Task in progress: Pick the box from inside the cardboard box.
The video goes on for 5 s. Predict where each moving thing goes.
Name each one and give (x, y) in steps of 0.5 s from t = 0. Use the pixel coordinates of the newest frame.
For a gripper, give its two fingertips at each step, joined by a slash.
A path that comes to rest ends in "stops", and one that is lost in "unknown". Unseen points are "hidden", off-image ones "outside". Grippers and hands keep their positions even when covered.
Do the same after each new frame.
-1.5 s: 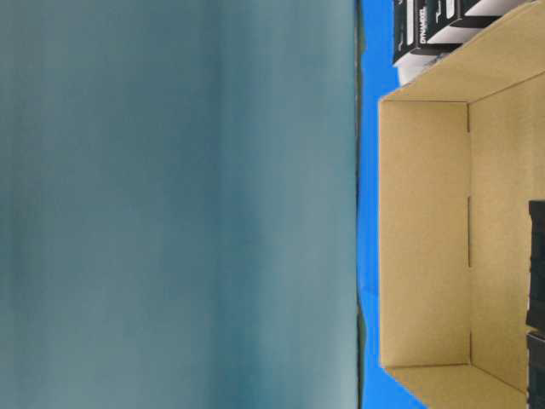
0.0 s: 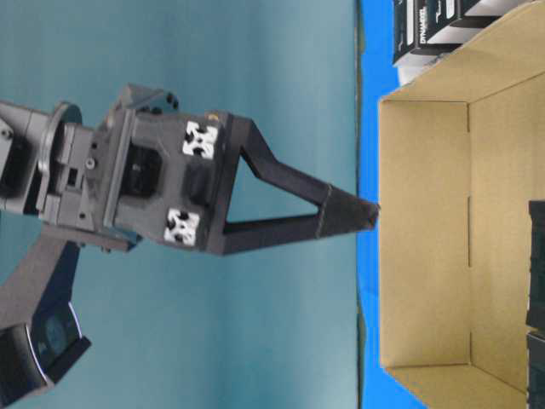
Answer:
black and white Dynamixel box: (537, 265) (537, 265) (537, 265) (535, 268) (521, 258) (517, 251) (517, 251) (517, 251) (517, 250) (519, 246) (460, 262)
black robot gripper: (376, 216)/(373, 214) (463, 220)/(455, 219) (543, 287)/(523, 267) (543, 281)/(530, 262) (517, 265)/(499, 256) (513, 242)/(479, 255) (536, 229)/(473, 268) (523, 244)/(456, 287) (539, 216)/(476, 277) (543, 203)/(493, 260) (503, 203)/(427, 258)

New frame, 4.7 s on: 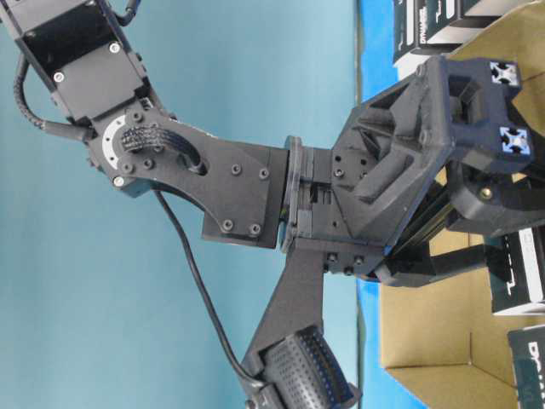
black and white Dynamixel box: (519, 245) (381, 253) (268, 122) hidden hidden hidden hidden hidden hidden hidden hidden
black robot gripper: (543, 203)/(500, 252) (428, 200)/(345, 247) (307, 78)/(223, 119) outside outside outside outside outside outside outside outside

